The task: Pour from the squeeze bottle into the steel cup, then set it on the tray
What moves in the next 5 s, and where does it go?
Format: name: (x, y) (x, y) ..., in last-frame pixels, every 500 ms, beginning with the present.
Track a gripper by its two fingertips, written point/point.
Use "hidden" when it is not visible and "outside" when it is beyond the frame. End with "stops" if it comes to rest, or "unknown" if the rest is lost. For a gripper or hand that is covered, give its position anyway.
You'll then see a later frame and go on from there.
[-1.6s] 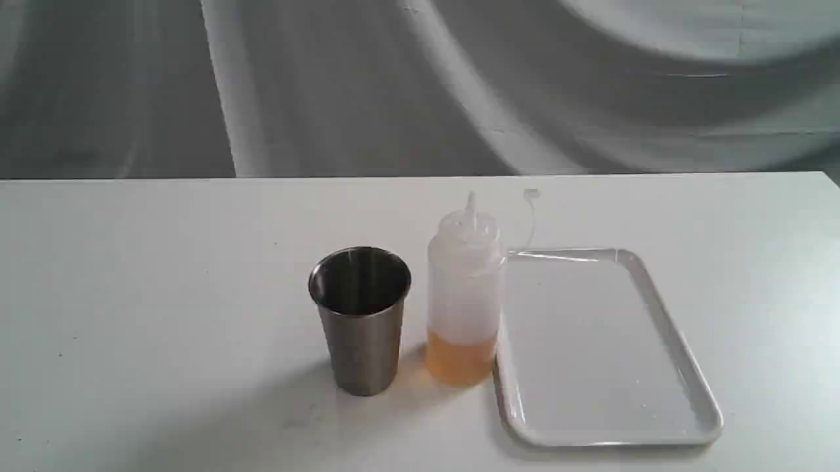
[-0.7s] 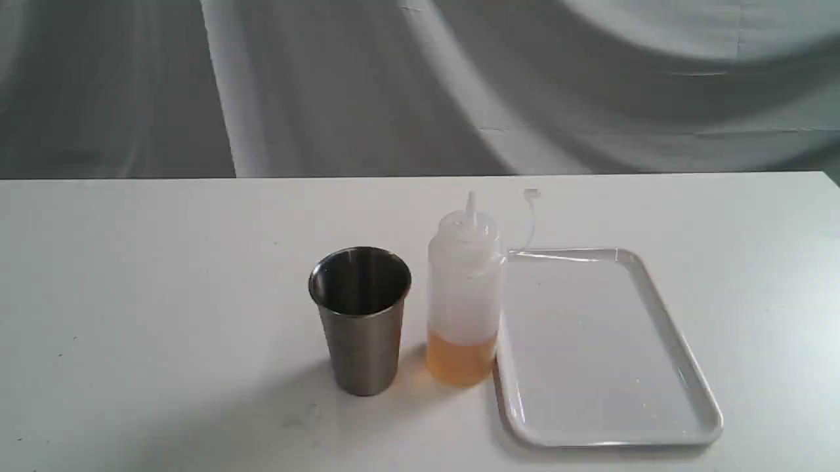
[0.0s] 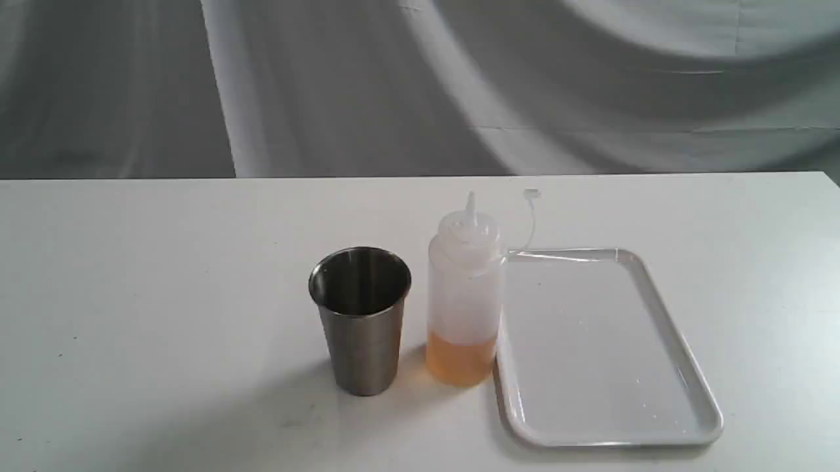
robot's right gripper: outside outside outside (622, 239)/(622, 239) (531, 320)/(531, 320) (527, 329)/(527, 329) (517, 354)/(520, 352) (475, 362)/(544, 328) (431, 344)/(510, 304) (442, 339)/(519, 308) (429, 321)/(504, 286)

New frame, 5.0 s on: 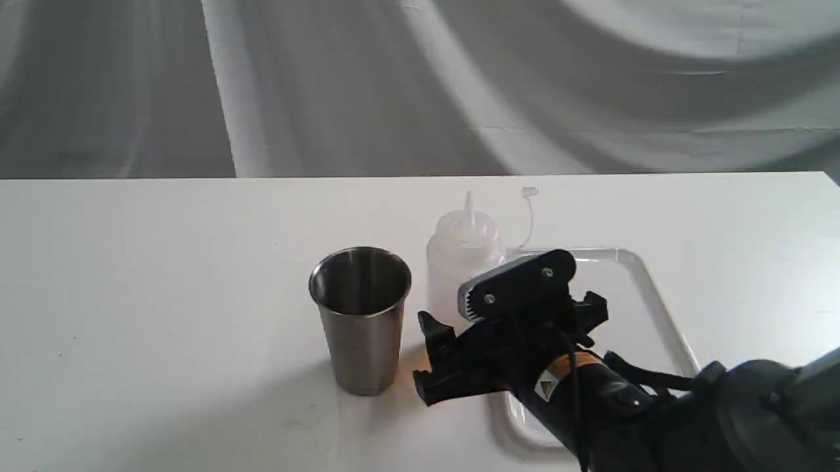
translucent squeeze bottle with amber liquid: (463, 296) (459, 294) (456, 292) (462, 276) (475, 250) (485, 231) (491, 220) (509, 219) (549, 231) (564, 234) (550, 211)
robot's right gripper: (429, 321)/(504, 286) (421, 333)/(492, 302) (417, 295)/(489, 269) (423, 299)/(488, 275) (425, 299)/(487, 274) (477, 225)/(546, 191) (462, 249)/(521, 193) (483, 254)/(522, 181) (540, 267)/(587, 201) (545, 269)/(595, 205) (538, 271)/(585, 206)

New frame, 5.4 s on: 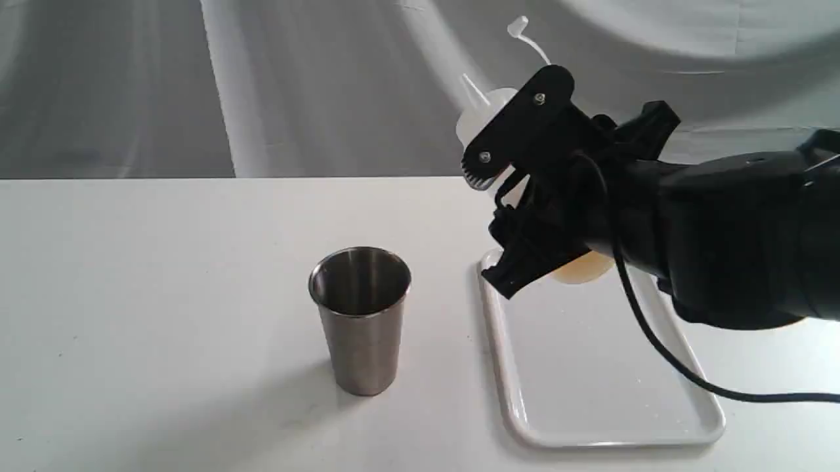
translucent squeeze bottle with amber liquid: (533, 182) (486, 175) (462, 196) (479, 216) (496, 216) (534, 216) (526, 206) (521, 197) (520, 194) (510, 187) (499, 182)
robot's right gripper: (512, 219)/(568, 159) (472, 203)/(525, 138) (434, 238)/(481, 172) (458, 251)/(502, 188) (473, 251)/(515, 188) (513, 251)/(550, 185) (512, 242)/(540, 169) (506, 236)/(521, 158) (518, 231)/(524, 152) (498, 203)/(500, 129) (498, 215)/(482, 144)

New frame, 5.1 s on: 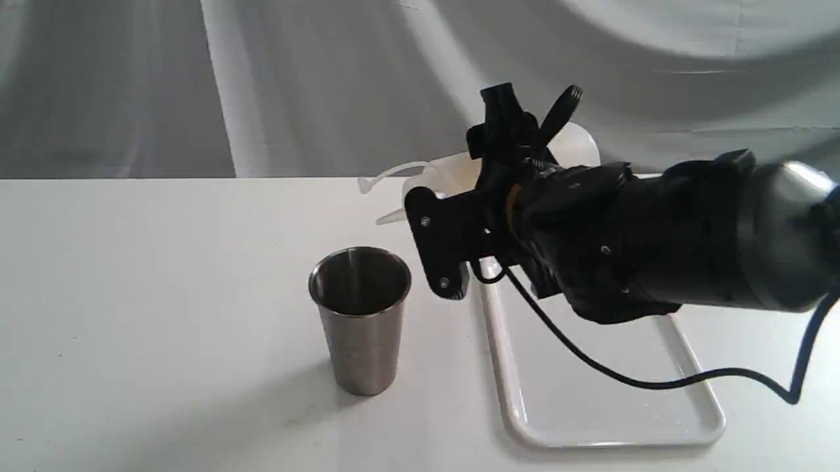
translucent squeeze bottle with amber liquid: (497, 181) (500, 180) (501, 180) (494, 162) (486, 148) (477, 149) (476, 149) (477, 149) (479, 148) (480, 148) (486, 154)
robot's right gripper: (503, 213)/(485, 143) (509, 210)/(482, 143) (511, 209)/(481, 144) (500, 172)/(471, 107) (502, 173)/(462, 116) (493, 173)/(445, 122) (494, 173)/(446, 122) (496, 172)/(448, 121) stops

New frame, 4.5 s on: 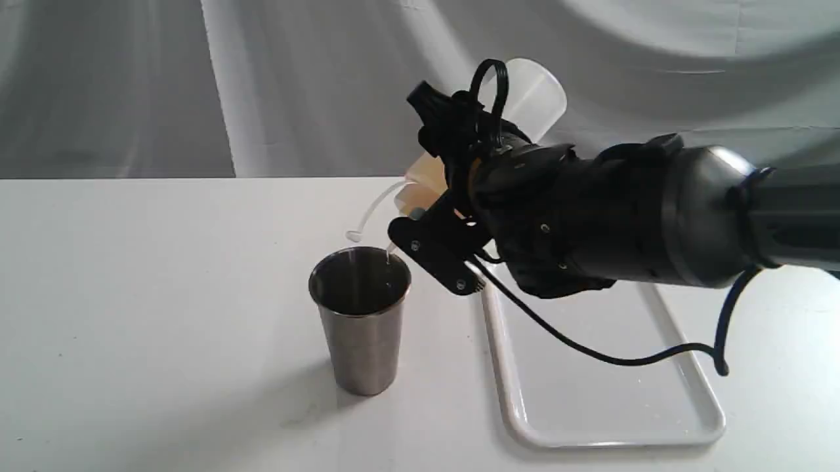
translucent squeeze bottle with amber liquid: (480, 148) (486, 154) (480, 175) (457, 219) (502, 167) (566, 160) (594, 220) (590, 184) (547, 234) (552, 252) (558, 262)
robot's right gripper: (500, 169)/(449, 121) (497, 172)/(453, 117) (492, 213)/(481, 143) (450, 253)/(473, 186) (485, 184)/(541, 133) (530, 179)/(598, 146) (554, 233)/(616, 205) (543, 189)/(600, 159) (515, 250)/(562, 212) (524, 265)/(571, 229) (530, 279)/(577, 247)

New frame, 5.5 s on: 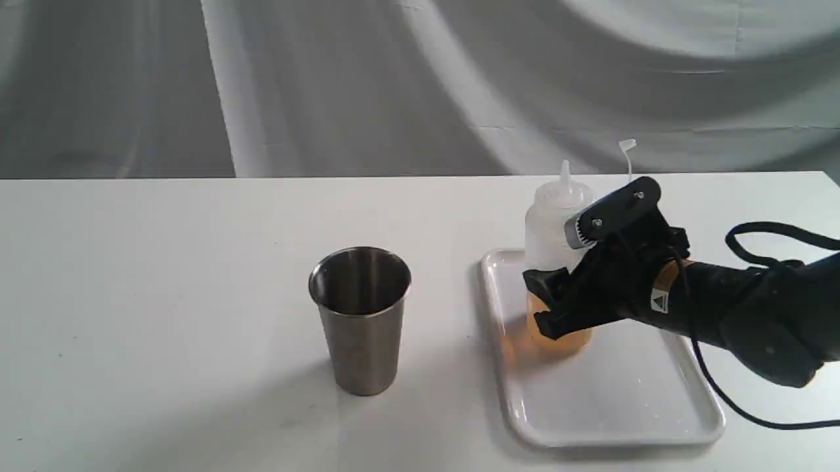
robot's right gripper: (535, 283)/(583, 252) (541, 296)/(598, 260) (547, 227)/(616, 195) (575, 169)/(655, 148) (680, 89)/(786, 64) outside outside outside outside outside outside

